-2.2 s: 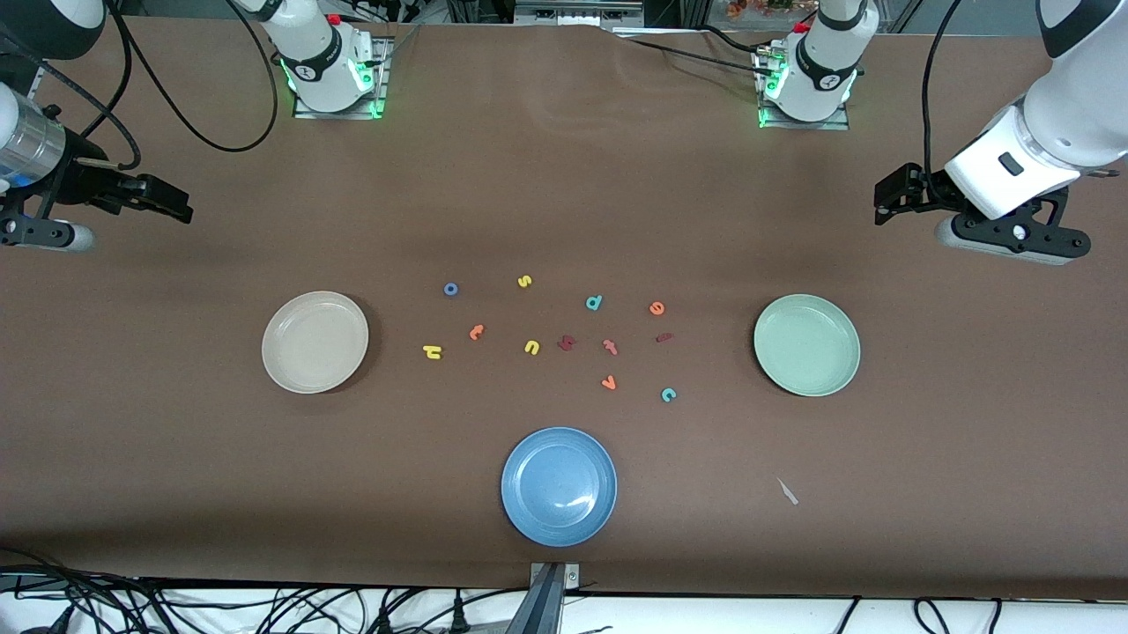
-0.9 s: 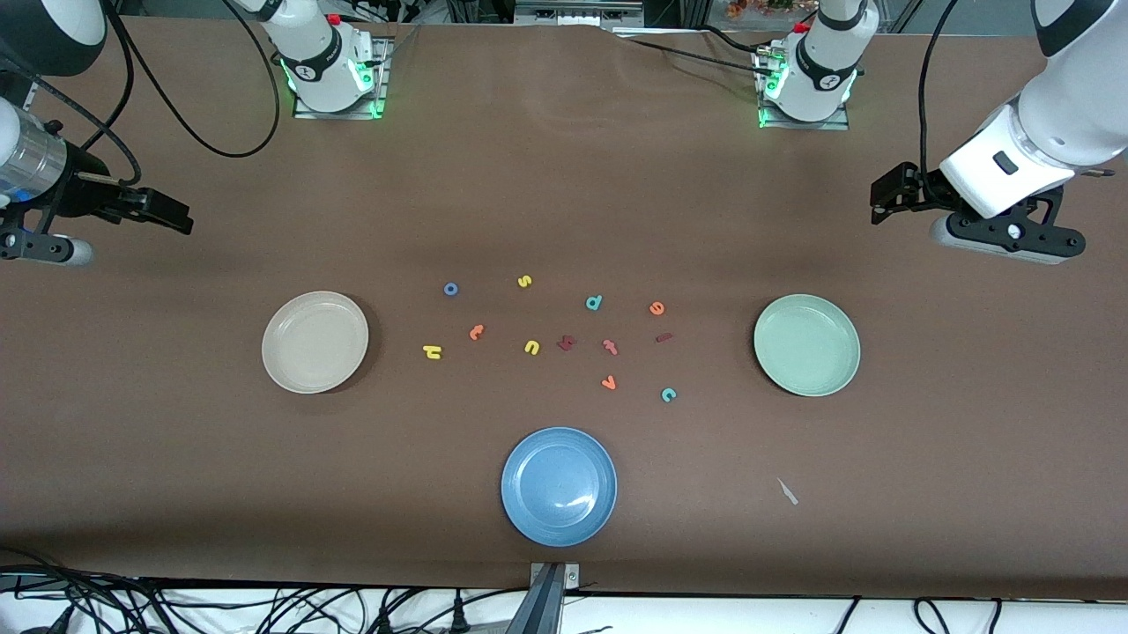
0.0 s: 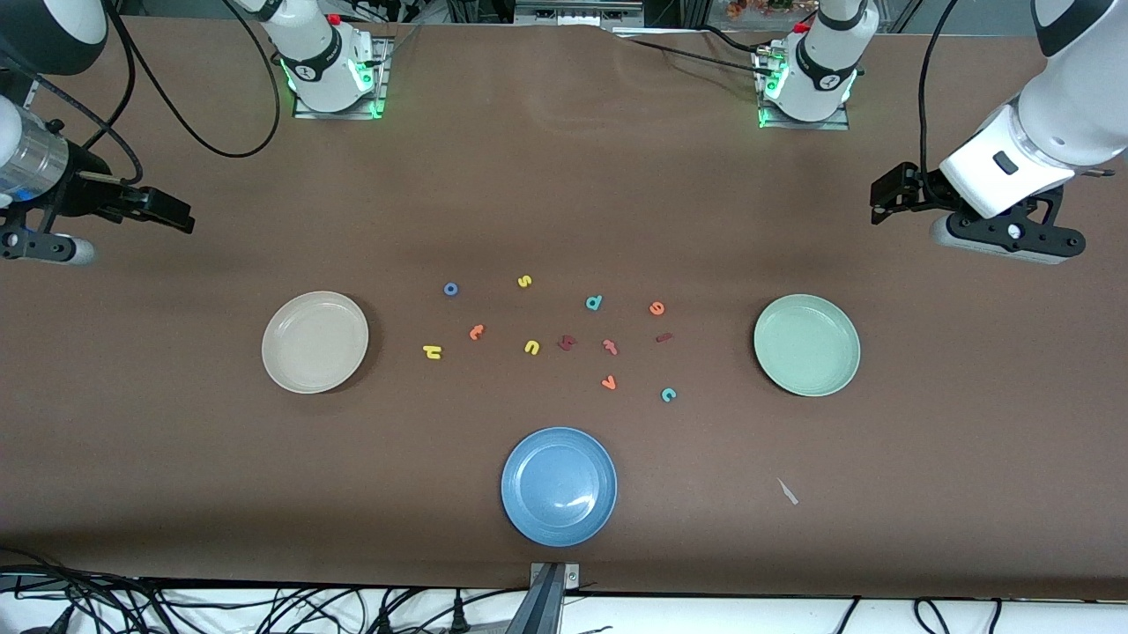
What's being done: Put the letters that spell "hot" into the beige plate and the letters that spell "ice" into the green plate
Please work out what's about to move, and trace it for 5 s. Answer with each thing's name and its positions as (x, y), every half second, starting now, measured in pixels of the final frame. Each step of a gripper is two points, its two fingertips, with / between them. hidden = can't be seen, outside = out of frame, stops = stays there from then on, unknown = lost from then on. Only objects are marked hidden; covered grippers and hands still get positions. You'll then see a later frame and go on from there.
yellow letter h: (432, 352) (432, 352) (432, 352) (432, 352) (432, 352) (432, 352) (432, 352) (432, 352) (430, 351) hidden (326, 328)
robot's left gripper: (875, 217)/(945, 230) (876, 217)/(945, 230) (872, 219)/(942, 228) (845, 223)/(914, 228) (770, 234)/(836, 238) (680, 292)/(734, 301) (662, 306)/(710, 328) (661, 316)/(697, 348) (662, 324)/(685, 349) (656, 326)/(676, 349) (658, 333)/(669, 346)
robot's right gripper: (128, 217)/(190, 227) (191, 231)/(251, 235) (306, 292)/(358, 297) (372, 332)/(415, 350) (419, 341)/(439, 380) (427, 335)/(439, 378) (430, 337)/(439, 373) (435, 353)/(438, 364) (432, 349)/(436, 360) (386, 332)/(396, 339) (320, 325)/(332, 328)

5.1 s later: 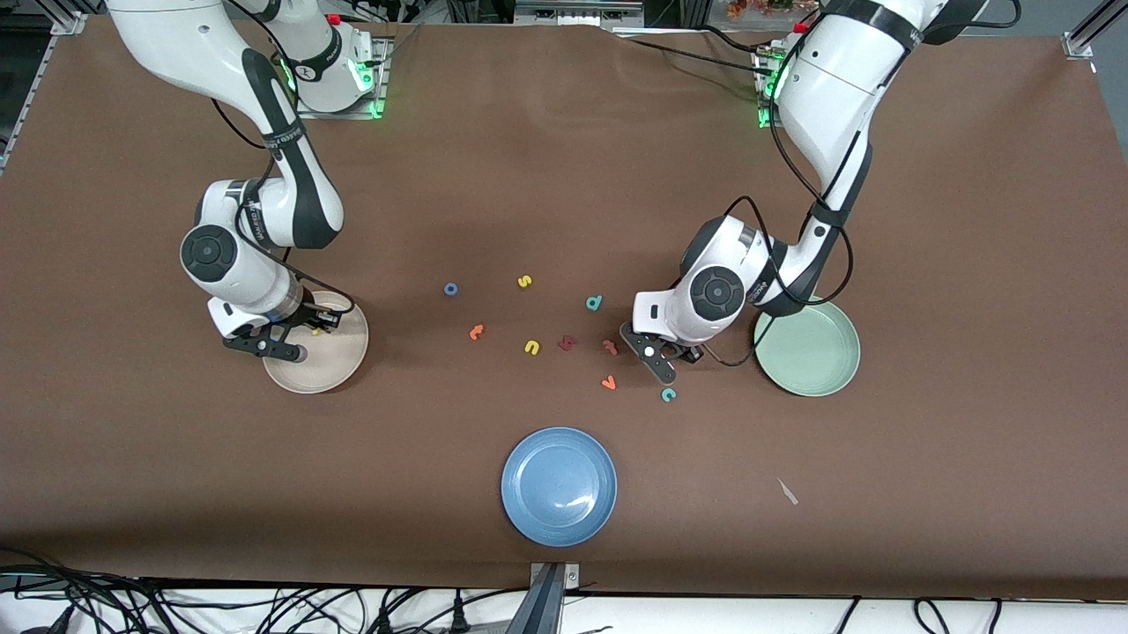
robot's left gripper: (661, 337)/(665, 342) (668, 329)/(670, 332) (724, 338)/(727, 340) (783, 348)/(785, 351) (787, 341)/(789, 345) (783, 317)/(805, 347) (739, 301)/(776, 332) (668, 287)/(716, 295) (626, 301)/(670, 290) (648, 319)/(673, 308) (645, 315)/(668, 304)
robot's right gripper: (318, 324)/(331, 327) (335, 320)/(374, 335) (400, 315)/(438, 337) (448, 309)/(482, 335) (460, 308)/(491, 336) (474, 317)/(493, 334) (483, 327)/(483, 328) (480, 332)/(481, 333) (465, 323)/(489, 340) (454, 324)/(486, 336) (452, 331)/(485, 338)

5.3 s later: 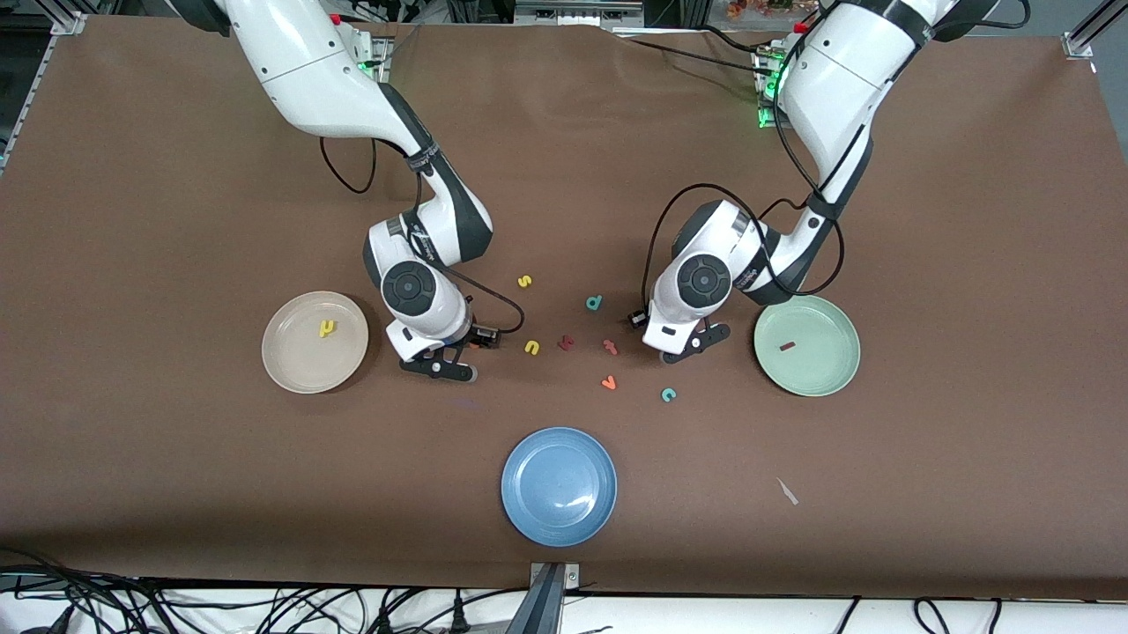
orange letter t: (474, 340) (474, 340) (474, 340) (474, 340) (474, 340) (467, 344) (406, 349) (337, 325) (322, 313) hidden hidden
robot's left gripper: (644, 316)/(665, 306) (645, 314)/(662, 306) (647, 312)/(658, 307) (666, 308)/(678, 302) (717, 314)/(729, 309) (773, 329)/(785, 327) (798, 321)/(810, 320) (785, 317)/(815, 315) (755, 321)/(805, 322) (746, 334)/(798, 337) (702, 357)/(751, 347)
robot's right gripper: (455, 337)/(488, 343) (458, 336)/(489, 341) (459, 333)/(486, 338) (464, 335)/(482, 338) (469, 336)/(478, 338) (467, 338)/(476, 340) (403, 346)/(412, 348) (321, 315)/(330, 317) (314, 303)/(342, 311) (377, 294)/(414, 316) (422, 284)/(457, 307)

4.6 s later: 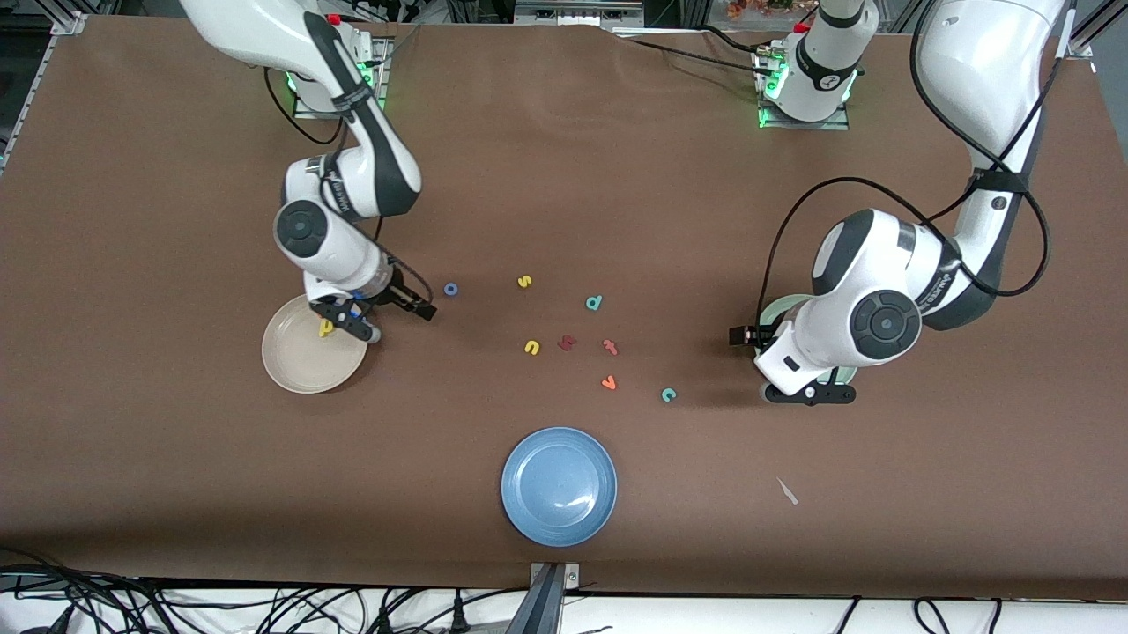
robot's left gripper: (740, 338)/(791, 338) (692, 365)/(739, 351) (660, 394)/(699, 373) (649, 392)/(686, 373) (657, 401)/(689, 383) (656, 398)/(683, 383) (662, 395)/(677, 387) (666, 391)/(676, 386) (713, 376)/(725, 372) (786, 364)/(799, 362) (807, 351)/(819, 351)
robot's right gripper: (394, 291)/(430, 313) (424, 282)/(458, 304) (433, 281)/(464, 301) (436, 283)/(462, 300) (439, 285)/(461, 300) (442, 284)/(463, 298) (444, 284)/(463, 297) stops

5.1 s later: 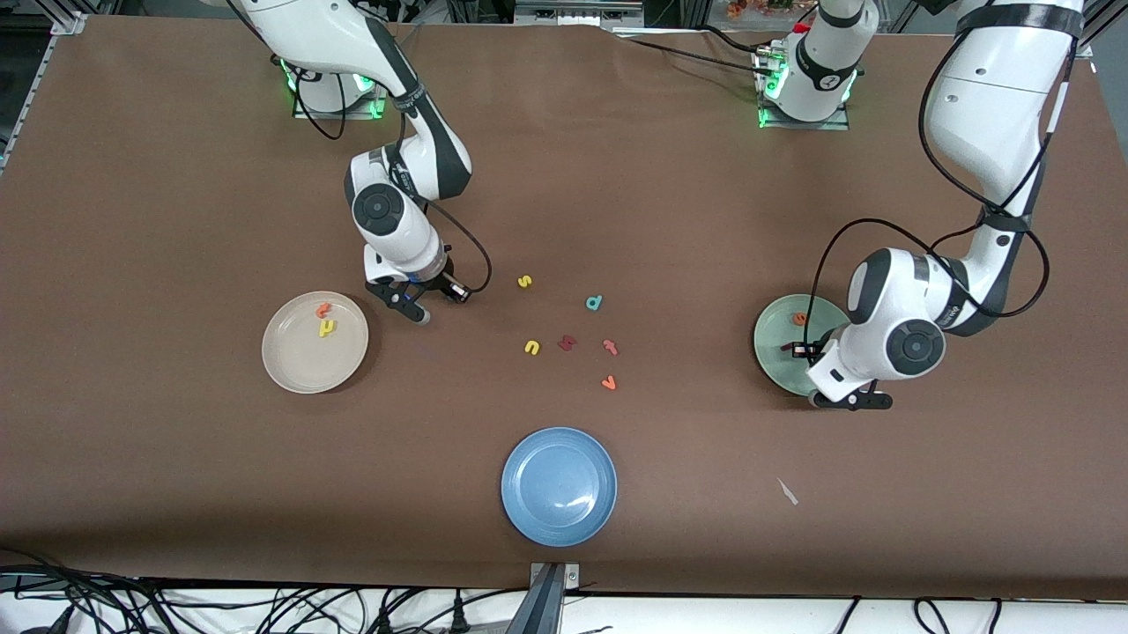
robot's left gripper: (805, 351)/(818, 351) (807, 350)/(835, 351) (807, 339)/(858, 342) (828, 299)/(890, 305) (870, 246)/(940, 260) (900, 199)/(970, 214) (900, 208)/(972, 223) (906, 211)/(978, 226) (909, 206)/(978, 220) (918, 207)/(987, 218) (910, 193)/(979, 205)
robot's right gripper: (449, 291)/(459, 298) (391, 312)/(403, 317) (322, 326)/(335, 328) (309, 331)/(348, 340) (306, 320)/(352, 332) (305, 313)/(355, 321) (206, 253)/(266, 258) (129, 198)/(191, 208) (135, 203)/(197, 213) (153, 212)/(214, 222) (155, 212)/(216, 222)

